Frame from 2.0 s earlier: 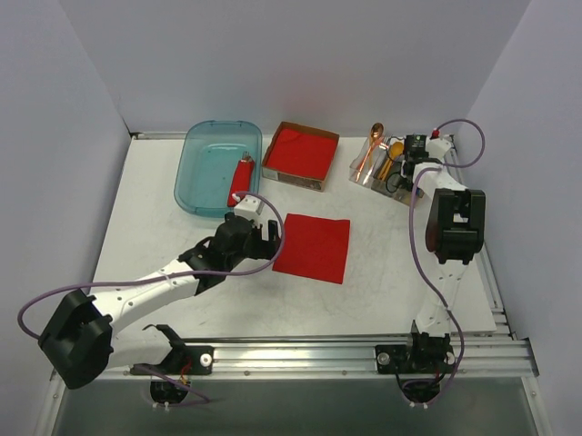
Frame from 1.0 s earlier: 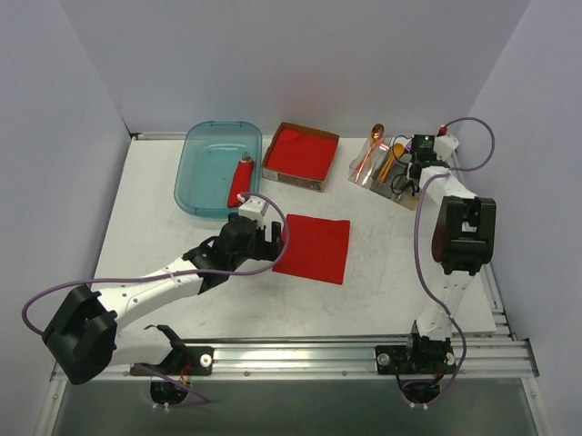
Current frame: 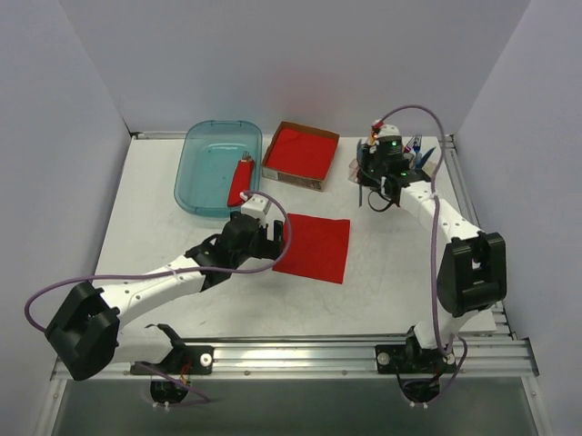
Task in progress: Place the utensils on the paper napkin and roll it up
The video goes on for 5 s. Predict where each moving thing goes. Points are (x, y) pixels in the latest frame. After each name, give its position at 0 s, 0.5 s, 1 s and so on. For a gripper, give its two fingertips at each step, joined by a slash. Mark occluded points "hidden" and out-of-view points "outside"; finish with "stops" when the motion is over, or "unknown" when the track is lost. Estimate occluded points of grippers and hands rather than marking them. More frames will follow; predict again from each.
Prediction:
teal plastic spoon: (360, 171) (320, 216) (310, 236) stops
dark blue plastic fork: (360, 173) (321, 218) (311, 236) stops
robot's right gripper: (359, 175)/(363, 176) (316, 224)/(320, 223) (305, 245)/(308, 243) (304, 235)/(307, 233) (304, 240)/(313, 235) (303, 231)/(314, 225) (302, 240)/(311, 235) (304, 241)/(309, 238) (304, 240)/(307, 238) (304, 237)/(308, 235) (306, 235)/(311, 231)

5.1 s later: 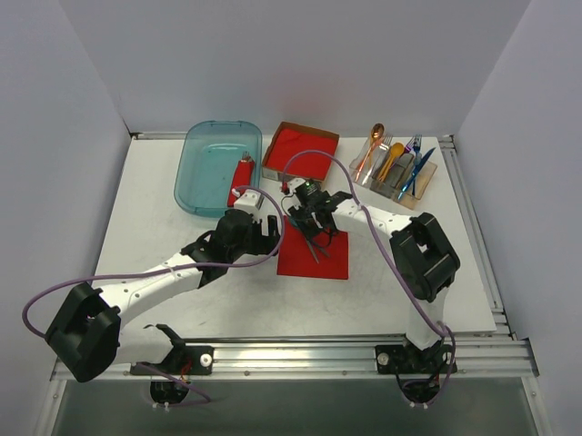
shiny blue knife: (416, 173) (416, 173) (416, 173) (416, 173) (416, 173) (416, 173) (416, 167) (394, 155) (338, 177) (304, 218) (304, 229)
robot's left gripper: (254, 233)/(280, 238) (273, 245)/(296, 252) (290, 252)/(296, 253) (294, 254)/(298, 254) (288, 251)/(292, 251) (277, 246)/(283, 247) (276, 241)/(282, 241) (275, 246)/(282, 247) (268, 248)/(275, 249) (265, 252)/(272, 254) (265, 254)/(272, 255)
robot's right gripper: (307, 234)/(313, 229) (367, 181)/(374, 182) (409, 173)/(414, 176) (412, 181)/(420, 185) (410, 180)/(418, 184) (411, 182)/(416, 184) (418, 171)/(423, 174) (395, 155)/(401, 157) (323, 193)/(328, 192) (303, 230)/(308, 227) (306, 242)/(311, 240)

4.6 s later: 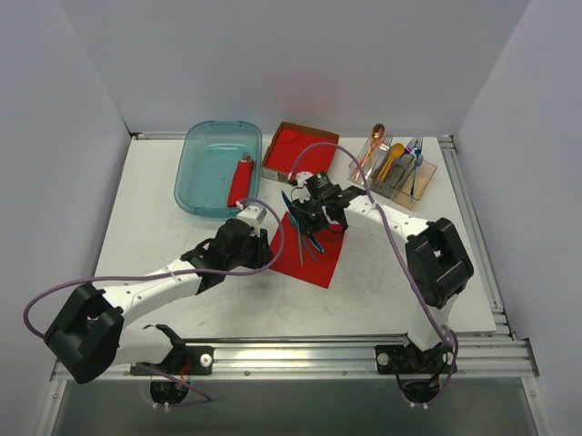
shiny blue knife: (303, 222) (305, 232) (305, 232) (305, 233) (305, 233) stops
robot's left gripper: (265, 252)/(272, 254) (265, 255)/(273, 256) (266, 257)/(273, 259) (266, 257)/(274, 259) (267, 258)/(274, 260) (274, 253)/(281, 254) (280, 258)/(283, 258) (279, 260)/(280, 260) (276, 258)/(277, 258) (273, 256)/(274, 256) (270, 256)/(271, 256)
robot's right gripper: (303, 232)/(308, 230) (306, 242)/(311, 240) (306, 241)/(311, 239) (305, 241)/(312, 238) (304, 242)/(312, 238) (298, 235)/(309, 231) (285, 248)/(296, 246) (291, 247)/(298, 246) (298, 247)/(301, 246) (293, 247)/(297, 246) (285, 246)/(289, 245)

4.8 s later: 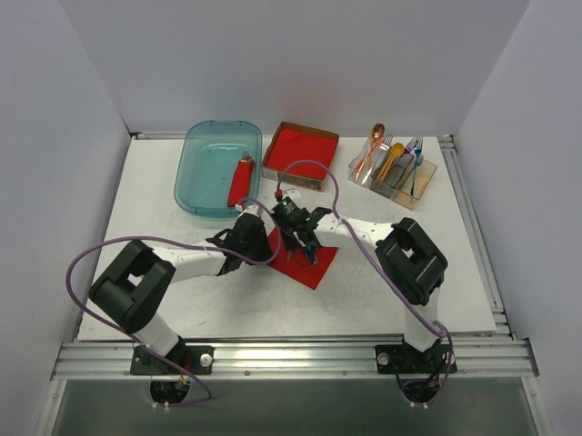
red paper napkin: (301, 248) (300, 248) (299, 248) (299, 248) (299, 248) (299, 248) (297, 249) (295, 250) (292, 251) (288, 256) (288, 258)
dark blue plastic fork: (301, 238) (300, 238) (299, 238) (299, 238) (299, 238) (299, 238) (298, 238) (297, 238) (297, 239) (295, 245) (295, 248)
shiny blue knife: (301, 235) (300, 235) (299, 235) (299, 235) (299, 235) (299, 235) (298, 235) (297, 235) (297, 236) (296, 245) (296, 248)
robot's left gripper: (271, 256)/(272, 256) (269, 256)/(271, 255) (267, 254)/(268, 254) (264, 252)/(265, 252) (264, 252)/(265, 252) (264, 253)/(265, 252) (262, 250)/(263, 250) (258, 245)/(259, 245) (258, 242)/(259, 242) (253, 239)/(254, 239) (252, 230)/(255, 230)
robot's right gripper: (289, 246)/(292, 245) (284, 246)/(287, 246) (285, 249)/(288, 248) (287, 250)/(289, 250) (294, 251)/(296, 250) (296, 251)/(299, 250) (316, 229)/(321, 228) (327, 238)/(330, 238) (323, 247)/(325, 247) (319, 267)/(322, 267) (310, 263)/(320, 261)

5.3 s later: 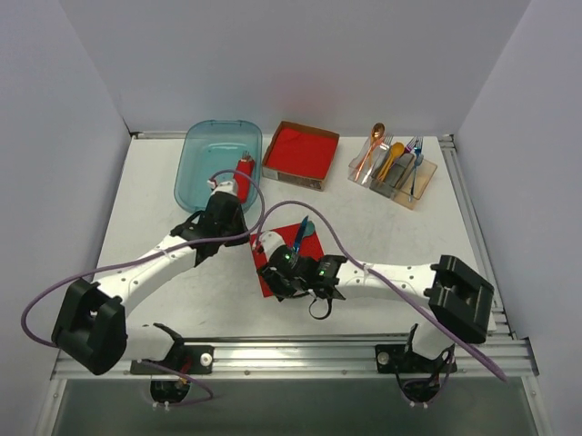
robot's left gripper: (245, 234)/(248, 234) (215, 246)/(217, 245) (216, 251)/(218, 250) (217, 251)/(218, 251) (218, 251)/(219, 251) (218, 252)/(220, 251) (219, 254)/(220, 253) (222, 257)/(224, 256) (231, 258)/(233, 258) (246, 255)/(248, 254) (256, 247)/(257, 246)
robot's right gripper: (274, 286)/(285, 275) (264, 298)/(274, 283) (262, 298)/(269, 286) (259, 297)/(266, 286) (262, 297)/(268, 287) (266, 294)/(268, 290) (274, 283)/(276, 281) (272, 284)/(273, 282) (272, 287)/(273, 285) stops

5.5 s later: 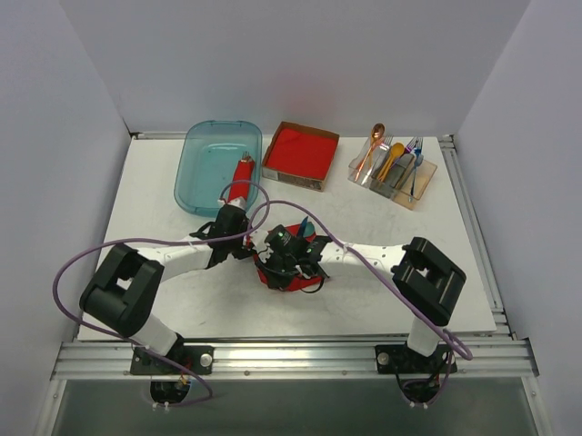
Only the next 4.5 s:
robot's right gripper: (269, 286)/(271, 284) (273, 279)/(274, 277) (275, 273)/(276, 271) (277, 270)/(278, 267) (277, 268)/(279, 266) (278, 265)/(279, 263) (279, 263)/(280, 261) (277, 261)/(279, 259) (276, 260)/(277, 258) (273, 258)/(274, 256)

